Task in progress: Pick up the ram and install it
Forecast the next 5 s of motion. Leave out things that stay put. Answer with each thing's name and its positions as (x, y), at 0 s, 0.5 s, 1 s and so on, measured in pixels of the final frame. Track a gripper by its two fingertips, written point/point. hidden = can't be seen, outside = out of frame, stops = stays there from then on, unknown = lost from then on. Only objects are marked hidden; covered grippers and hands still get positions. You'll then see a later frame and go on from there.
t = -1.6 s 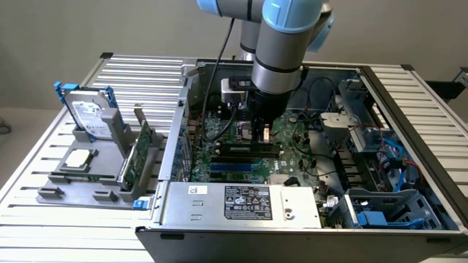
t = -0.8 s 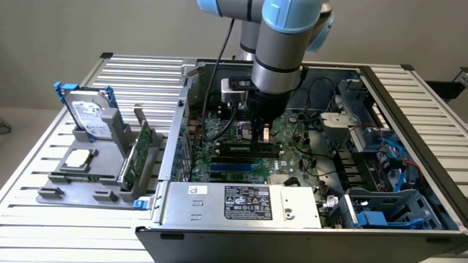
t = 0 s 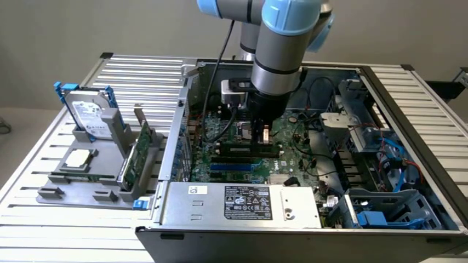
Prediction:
gripper: (253, 149)/(253, 151) (252, 148)/(253, 153) (252, 143)/(254, 151) (252, 138)/(254, 146) (252, 136)/(253, 144) (252, 139)/(252, 140) (252, 140)/(252, 140) (252, 140)/(252, 140) (252, 140)/(252, 140) (251, 141)/(251, 141) (249, 143)/(249, 143)

